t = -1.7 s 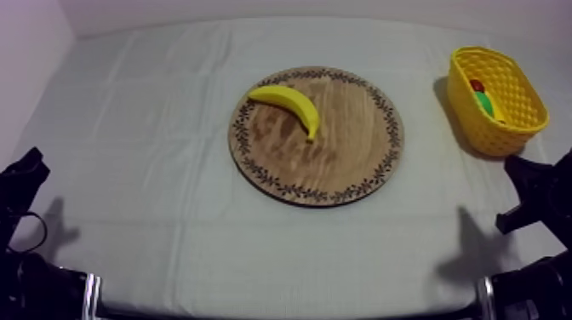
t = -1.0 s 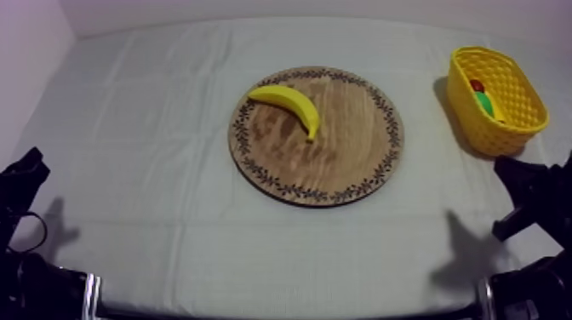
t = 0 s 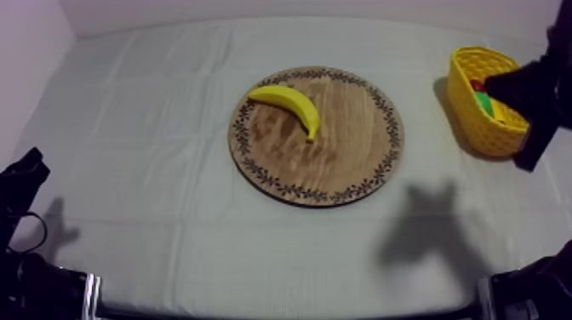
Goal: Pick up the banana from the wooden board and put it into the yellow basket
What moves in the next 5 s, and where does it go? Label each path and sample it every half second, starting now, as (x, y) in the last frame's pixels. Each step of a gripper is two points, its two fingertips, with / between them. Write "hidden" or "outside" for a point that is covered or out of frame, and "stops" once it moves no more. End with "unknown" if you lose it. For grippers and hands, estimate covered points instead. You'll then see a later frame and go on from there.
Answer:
yellow banana: (290, 105) (290, 105) (290, 105) (290, 105) (290, 105) (290, 105) (290, 105) (290, 105) (291, 105) (293, 94) (313, 67)
robot's right gripper: (492, 86)/(492, 86) (432, 33)/(432, 33) (341, 50)/(341, 50) (297, 45)/(298, 43) (278, 59)/(306, 25) (280, 79)/(313, 35) (281, 107)/(308, 66) (277, 118)/(302, 79) (282, 107)/(294, 89) (285, 100)/(296, 85) (294, 55)/(308, 39)

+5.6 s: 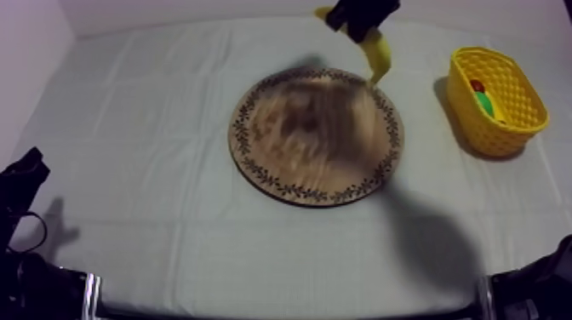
yellow banana: (364, 38) (435, 26) (492, 23) (506, 47) (507, 69) (499, 91) (496, 101) stops
robot's right gripper: (351, 33)/(368, 22) (423, 21)/(441, 14) (485, 19)/(502, 16) (508, 34)/(524, 32) (499, 70)/(515, 67) (485, 80)/(517, 75) (488, 63)/(532, 56) (495, 60)/(539, 56) (503, 102)/(521, 95) (516, 141)/(517, 140) (504, 166)/(512, 162)

